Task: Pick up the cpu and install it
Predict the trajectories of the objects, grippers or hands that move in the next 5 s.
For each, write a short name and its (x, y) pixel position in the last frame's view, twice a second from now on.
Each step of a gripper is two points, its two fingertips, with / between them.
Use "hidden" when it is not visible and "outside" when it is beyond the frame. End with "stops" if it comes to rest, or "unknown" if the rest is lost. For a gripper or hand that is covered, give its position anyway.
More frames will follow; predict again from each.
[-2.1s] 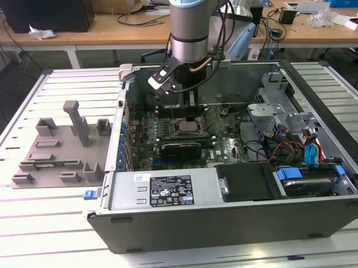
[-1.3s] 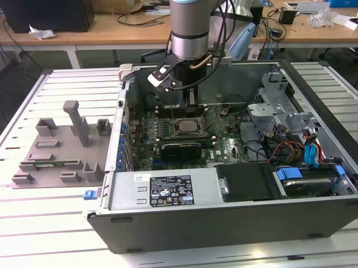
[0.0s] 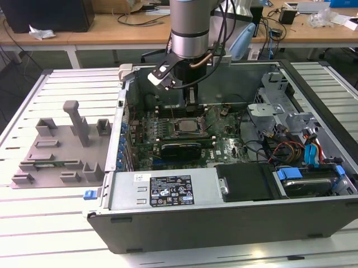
gripper: (190, 116)/(190, 116) (191, 113)/(191, 113) (191, 112)/(191, 112) (191, 112)/(191, 112) (194, 112)/(194, 112) (198, 112)/(198, 112) (200, 112)/(200, 111) (200, 109)/(200, 109) (202, 109)/(202, 108) (208, 108)/(208, 108) (215, 108)/(215, 108)

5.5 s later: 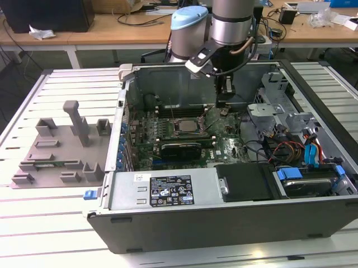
metal CPU socket retention plate: (209, 119) (209, 119) (209, 119) (209, 119) (209, 119) (207, 118) (203, 117) (199, 117) (192, 122) (189, 125) (189, 125)
gripper: (220, 108)/(220, 108) (228, 108)/(228, 108) (230, 110)/(230, 109) (230, 112)/(230, 112) (227, 113)/(227, 113) (220, 114)/(220, 113) (214, 114)/(214, 114) (207, 114)/(207, 114) (201, 114)/(201, 114) (197, 114)/(197, 114) (193, 116)/(193, 116)

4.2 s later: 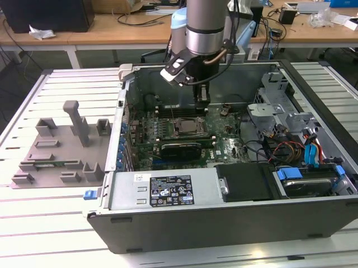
gripper: (199, 114)/(199, 114) (195, 115)/(195, 114) (192, 118)/(192, 117) (190, 120)/(190, 120) stops

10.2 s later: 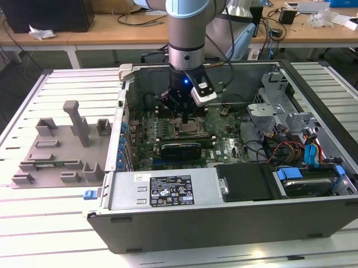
gripper: (185, 122)/(185, 122) (184, 123)/(184, 123) (183, 123)/(183, 123) (182, 124)/(182, 124) (182, 124)/(182, 124) (181, 124)/(181, 124) (181, 124)/(181, 124) (180, 124)/(180, 124) stops

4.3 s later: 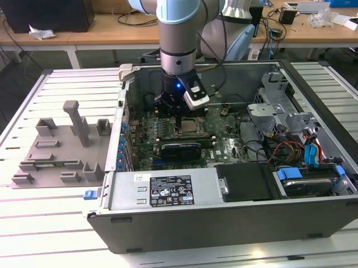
gripper: (179, 125)/(179, 125) (179, 126)/(178, 126) (178, 127)/(178, 127) (179, 127)/(179, 127) (181, 127)/(181, 127) (181, 126)/(181, 126) (181, 125)/(181, 125) (181, 121)/(181, 121) (181, 118)/(181, 118) (184, 118)/(183, 118) (190, 118)/(190, 118)

